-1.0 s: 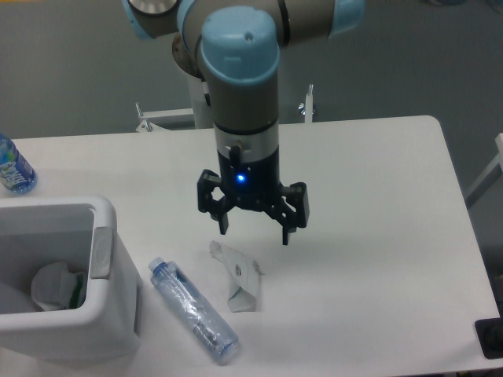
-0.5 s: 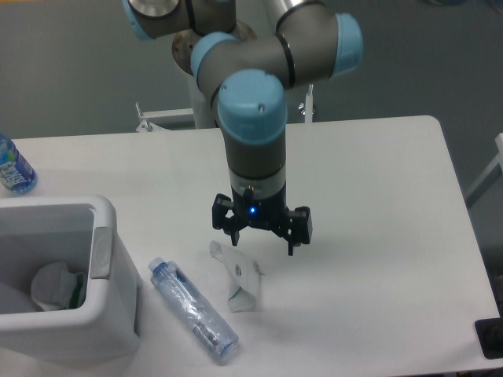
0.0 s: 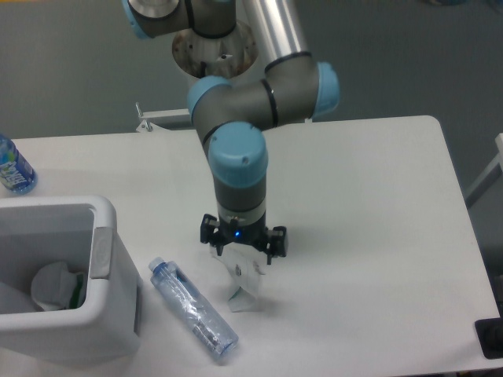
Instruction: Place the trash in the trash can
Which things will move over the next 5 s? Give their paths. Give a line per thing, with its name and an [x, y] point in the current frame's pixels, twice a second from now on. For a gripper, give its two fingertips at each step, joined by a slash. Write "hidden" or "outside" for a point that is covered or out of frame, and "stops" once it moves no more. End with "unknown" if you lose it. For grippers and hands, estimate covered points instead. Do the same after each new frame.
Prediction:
crumpled white wrapper: [240, 277] [240, 277] [247, 276] [260, 269] [242, 279] [102, 256] [51, 263] [77, 281] stops
gripper: [271, 259]/[226, 251] [258, 276]/[214, 273] [251, 270]/[248, 270] [263, 255]/[263, 255] [253, 252]/[253, 252] [118, 215]/[118, 215] [56, 233]/[9, 217] [105, 247]/[33, 230] [232, 294]/[178, 306] [259, 317]/[216, 337] [262, 326]/[222, 347]

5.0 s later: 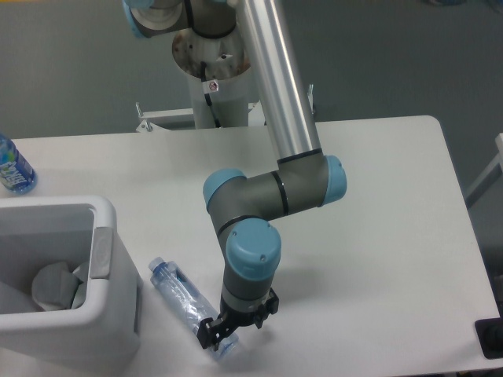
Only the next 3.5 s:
clear plastic bottle: [194, 311] [194, 311] [200, 302] [234, 306] [253, 306] [113, 287] [32, 284] [40, 290]
gripper: [262, 326]/[222, 347] [248, 332]/[208, 352] [237, 336]/[210, 349] [277, 331]/[250, 346] [314, 324]/[276, 335] [144, 300]/[88, 298] [63, 301]/outside [152, 300]/[67, 299]

